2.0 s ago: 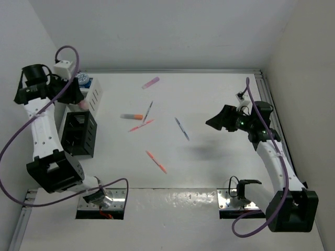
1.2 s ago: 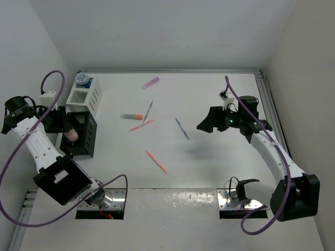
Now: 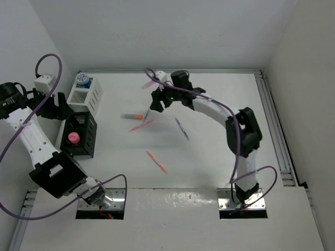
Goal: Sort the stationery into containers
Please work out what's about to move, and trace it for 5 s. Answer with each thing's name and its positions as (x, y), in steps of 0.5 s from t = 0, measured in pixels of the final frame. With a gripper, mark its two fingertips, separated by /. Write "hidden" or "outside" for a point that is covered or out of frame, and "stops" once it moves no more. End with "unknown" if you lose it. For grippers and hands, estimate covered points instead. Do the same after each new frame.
orange and grey highlighter: (131, 117) (131, 117) (132, 117) (133, 111) (137, 105) (147, 123) (155, 124) hidden hidden hidden (126, 112)
robot's left gripper: (58, 107)/(73, 111) (64, 109)/(77, 112) (63, 108)/(77, 111) (64, 100)/(77, 106) (96, 100)/(106, 112) (123, 106)/(126, 122) (145, 114)/(144, 128) (154, 121)/(152, 132) (159, 125)/(157, 133) (158, 126)/(157, 130) (120, 103)/(122, 107)
robot's right gripper: (152, 107)/(158, 99) (138, 119)/(145, 109) (136, 120)/(138, 114) (138, 117)/(139, 114) (145, 106)/(146, 103) (155, 128)/(156, 127) (157, 127)/(159, 127) (159, 128)/(161, 128) (159, 129)/(160, 129) (158, 129)/(160, 129) (181, 86)/(187, 88)

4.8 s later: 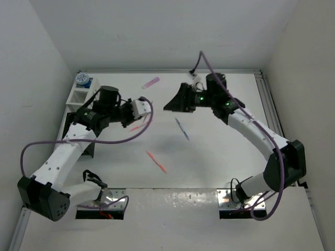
orange and grey highlighter: (144, 117) (99, 104) (77, 102) (78, 112) (80, 120) (82, 125) stops
purple highlighter: (151, 83) (151, 83) (151, 83) (151, 83) (151, 83) (151, 83) (151, 83) (151, 83) (151, 83) (152, 84) (153, 96)
robot's left gripper: (140, 113)/(141, 117) (81, 92)/(85, 94) (73, 97)/(77, 97) (76, 109)/(79, 109) (72, 111)/(79, 112) (69, 90)/(82, 94) (125, 65)/(132, 70) (141, 84)/(149, 88) (142, 79)/(151, 83) (150, 85)/(154, 87) (151, 96)/(154, 98)
robot's right gripper: (165, 107)/(171, 108) (187, 91)/(192, 94) (189, 103)/(194, 106) (191, 103)/(196, 106) (189, 105)/(195, 108) (185, 101)/(192, 103) (188, 103)/(195, 106) (197, 108)/(203, 110) (198, 111)/(204, 113) stops

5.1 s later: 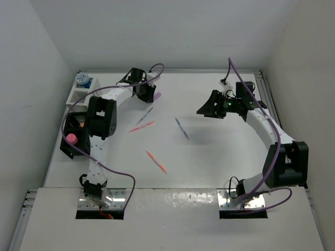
purple highlighter: (153, 99) (160, 86) (159, 91) (163, 96) (167, 101) (171, 107) (172, 131) (171, 132) (170, 132) (167, 131) (153, 121)
pink-red pen: (142, 127) (145, 135) (148, 143) (149, 145) (150, 147) stops
robot's left gripper: (150, 98)/(152, 100) (153, 81)/(156, 83) (153, 93)/(156, 95) (155, 89)/(158, 92) (160, 91)/(163, 94) (146, 88)/(154, 95) (164, 109)/(164, 114) (168, 118)/(167, 126) (170, 119)/(169, 126) (170, 121)/(170, 124) (154, 105)/(155, 108)
robot's right gripper: (197, 112)/(203, 114) (189, 105)/(197, 108) (174, 97)/(180, 96) (166, 90)/(171, 91) (162, 88)/(164, 89) (169, 106)/(170, 105) (170, 131)/(170, 129) (169, 132)/(169, 131) (168, 133)/(168, 132) (165, 132)/(165, 130) (167, 132)/(169, 122)

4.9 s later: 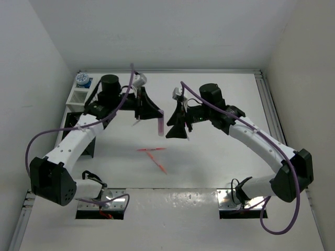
purple highlighter: (161, 123) (96, 109) (71, 108) (76, 116) (81, 119) (83, 118) (83, 118) (83, 118) (83, 118) (83, 118) hidden
pink-red pen: (151, 150) (151, 150) (151, 150) (151, 150) (151, 150) (151, 150) (151, 150) (151, 150) (151, 143) (151, 128) (141, 105)
robot's left gripper: (161, 112)/(161, 114) (88, 84)/(91, 85) (62, 97)/(66, 97) (69, 105)/(73, 105) (68, 112)/(78, 111) (73, 91)/(83, 95) (77, 97)/(87, 101) (79, 101)/(88, 104) (78, 100)/(88, 103) (81, 97)/(90, 99) (109, 94)/(116, 97)
robot's right gripper: (166, 134)/(167, 125) (183, 126)/(187, 119) (188, 137)/(194, 131) (189, 137)/(195, 131) (172, 137)/(175, 130) (159, 144)/(160, 139) (157, 146)/(157, 141) (157, 148)/(157, 145) (155, 147)/(155, 147) (158, 136)/(158, 136) (145, 105)/(145, 105)

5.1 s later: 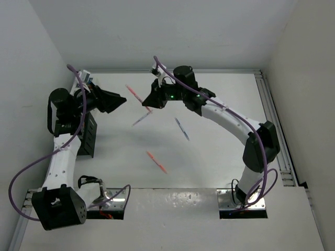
pink-red pen: (139, 99) (134, 101) (106, 93) (76, 88) (79, 96) stops
blue pen: (182, 129) (182, 129) (182, 129) (182, 129) (182, 129) (182, 128) (178, 125) (164, 110) (155, 105) (115, 90) (63, 66)
robot's left gripper: (119, 95)/(125, 98) (129, 92)/(132, 93) (84, 60)/(86, 60) (71, 76)/(73, 76) (69, 81)/(80, 82) (67, 80)/(80, 81) (74, 77)/(86, 79) (131, 91)/(137, 96) (146, 90)/(150, 95) (129, 77)/(129, 77) (52, 53)/(54, 53)
robot's right gripper: (143, 103)/(143, 103) (138, 106)/(138, 106) (149, 105)/(154, 100) (175, 115)/(181, 111) (183, 123)/(187, 120) (182, 130)/(185, 127) (182, 130)/(182, 130) (163, 103)/(163, 103) (154, 106)/(154, 106) (151, 109)/(156, 104) (162, 130)/(167, 126)

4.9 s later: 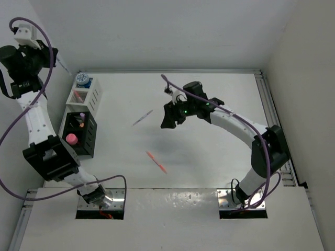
blue pen: (62, 63) (73, 90) (80, 98) (80, 98) (80, 98) hidden hidden hidden hidden (79, 98) (79, 98)
orange pen: (157, 162) (157, 162) (157, 162) (158, 159) (159, 153) (157, 113) (146, 115) (138, 118) (121, 106) (75, 74) (74, 89)
robot's left gripper: (54, 49)/(56, 49) (64, 74)/(66, 74) (64, 81)/(76, 80) (61, 77)/(76, 79) (70, 81)/(84, 85) (115, 94)/(123, 100) (127, 93)/(134, 98) (132, 95)/(136, 98) (121, 83)/(122, 84) (70, 56)/(71, 56) (66, 68)/(74, 68)
robot's right gripper: (162, 126)/(167, 121) (166, 145)/(172, 140) (162, 158)/(167, 153) (159, 161)/(162, 157) (163, 157)/(163, 157) (155, 113)/(155, 113) (147, 117)/(147, 117) (138, 118)/(138, 118) (138, 122)/(143, 114) (162, 133)/(168, 126) (167, 130)/(173, 125)

